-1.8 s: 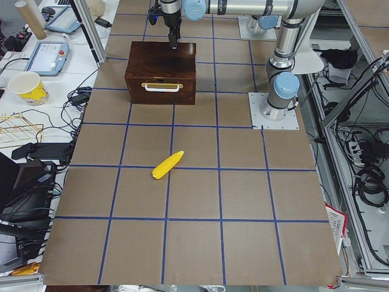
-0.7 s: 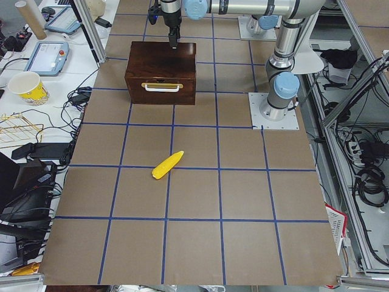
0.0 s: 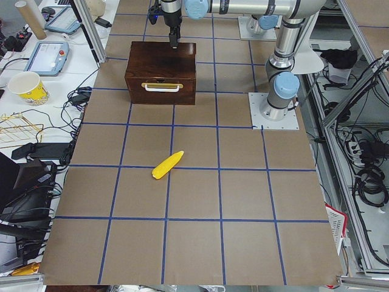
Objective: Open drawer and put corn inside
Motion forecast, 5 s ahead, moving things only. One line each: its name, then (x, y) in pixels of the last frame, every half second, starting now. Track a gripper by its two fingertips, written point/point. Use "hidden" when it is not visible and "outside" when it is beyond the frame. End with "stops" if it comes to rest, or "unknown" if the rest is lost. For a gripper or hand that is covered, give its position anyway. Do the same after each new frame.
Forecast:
robot's left gripper: (176, 52)/(179, 40) (176, 52)/(178, 40) (176, 52)/(178, 39) (176, 52)/(178, 40) (171, 61)/(172, 48) (167, 80)/(170, 64) (163, 96)/(168, 79) (161, 101)/(165, 84) (158, 102)/(163, 85) (155, 103)/(160, 86) (155, 103)/(159, 87)

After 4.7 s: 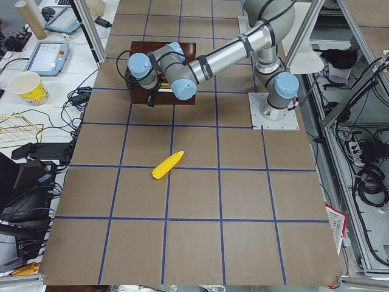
robot's left gripper: (155, 103)/(160, 87) (154, 103)/(159, 87) (154, 104)/(159, 88) (154, 104)/(158, 88) (154, 105)/(158, 88) (154, 106)/(158, 89) (154, 106)/(158, 90) (153, 108)/(158, 92) (152, 110)/(158, 94) (151, 111)/(157, 95) (150, 113)/(157, 97)

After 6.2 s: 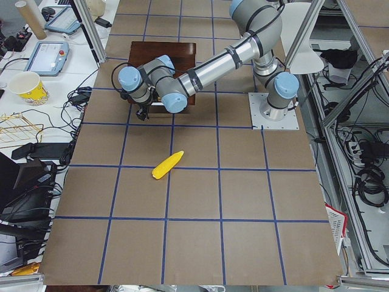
robot's left gripper: (148, 117)/(157, 103) (148, 120)/(157, 105) (148, 122)/(157, 108) (146, 123)/(155, 109) (145, 124)/(155, 110) (146, 127)/(156, 113) (145, 125)/(155, 110) (148, 129)/(156, 112) (156, 144)/(159, 126) (162, 150)/(160, 132) (167, 158)/(163, 142)

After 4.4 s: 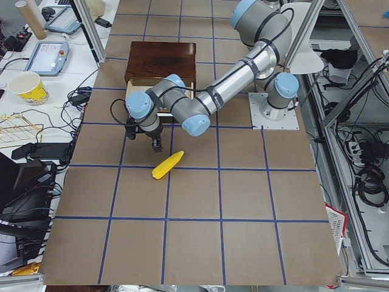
yellow corn cob: (167, 165) (167, 165) (167, 165) (167, 165) (167, 165) (166, 165) (164, 162) (160, 153) (156, 136) (152, 105) (152, 91)
robot's left gripper: (160, 148)/(159, 130) (167, 156)/(163, 139) (166, 165)/(162, 149) (166, 171)/(161, 156) (167, 173)/(162, 157) (166, 173)/(162, 161) (164, 170)/(162, 164) (159, 164)/(158, 159) (149, 138)/(150, 134) (145, 105)/(146, 101) (147, 91)/(148, 87)

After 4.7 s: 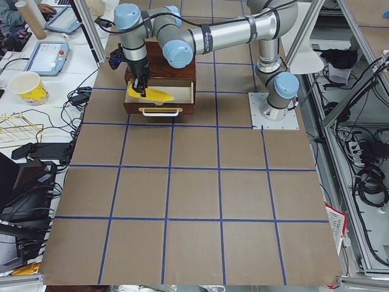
yellow corn cob: (150, 95) (154, 90) (156, 90) (158, 93) (159, 97) (158, 98) stops
robot's left gripper: (144, 98)/(146, 94) (148, 90)/(150, 86) (153, 92)/(155, 88) (155, 96)/(156, 92) (154, 99)/(155, 95) (151, 100)/(155, 87) (150, 95)/(154, 80) (152, 81)/(156, 66) (159, 66)/(163, 52) (165, 53)/(170, 41) (172, 53)/(175, 41)

